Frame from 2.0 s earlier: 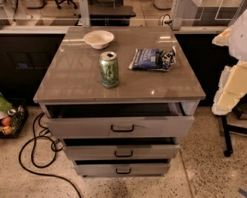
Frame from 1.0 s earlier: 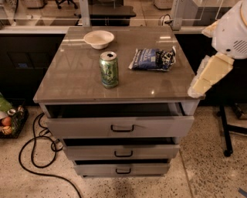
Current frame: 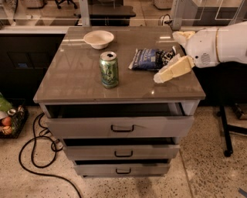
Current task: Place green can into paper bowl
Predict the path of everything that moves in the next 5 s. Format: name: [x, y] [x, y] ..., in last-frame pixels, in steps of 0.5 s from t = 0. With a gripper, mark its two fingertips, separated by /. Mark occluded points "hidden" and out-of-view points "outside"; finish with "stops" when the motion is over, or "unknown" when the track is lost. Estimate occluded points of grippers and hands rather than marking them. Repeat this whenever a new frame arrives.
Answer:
robot gripper: [156, 79]/[174, 35] [150, 79]/[168, 37] [144, 78]/[161, 38] [129, 79]/[147, 42] [119, 80]/[136, 45] [111, 80]/[126, 48] [105, 78]/[116, 51] [102, 72]/[110, 55] [100, 69]/[107, 57] [99, 69]/[106, 56] [99, 65]/[105, 53]

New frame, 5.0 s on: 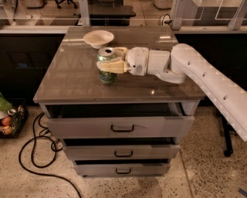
green soda can: [107, 65] [102, 47] [92, 35] [85, 27] [86, 16] [89, 15] [89, 15] [90, 17] [92, 19] [96, 23] [98, 27]
robot gripper: [99, 65]/[105, 53] [94, 45]/[100, 34] [83, 32]/[90, 22] [75, 23]/[82, 15] [76, 12]/[85, 4] [79, 10]/[87, 3] [79, 10]/[88, 3] [80, 11]/[90, 5] [83, 14]/[92, 8] [86, 18]/[96, 12] [89, 23]/[98, 17]

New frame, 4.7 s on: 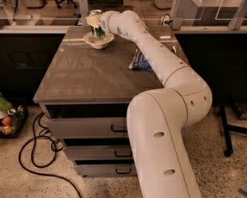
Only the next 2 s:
green soda can: [97, 24] [99, 28] [99, 30] stops
robot gripper: [88, 20]/[97, 14] [89, 24]/[98, 18] [90, 26]/[99, 20] [88, 27]/[99, 20] [85, 28]/[103, 20]

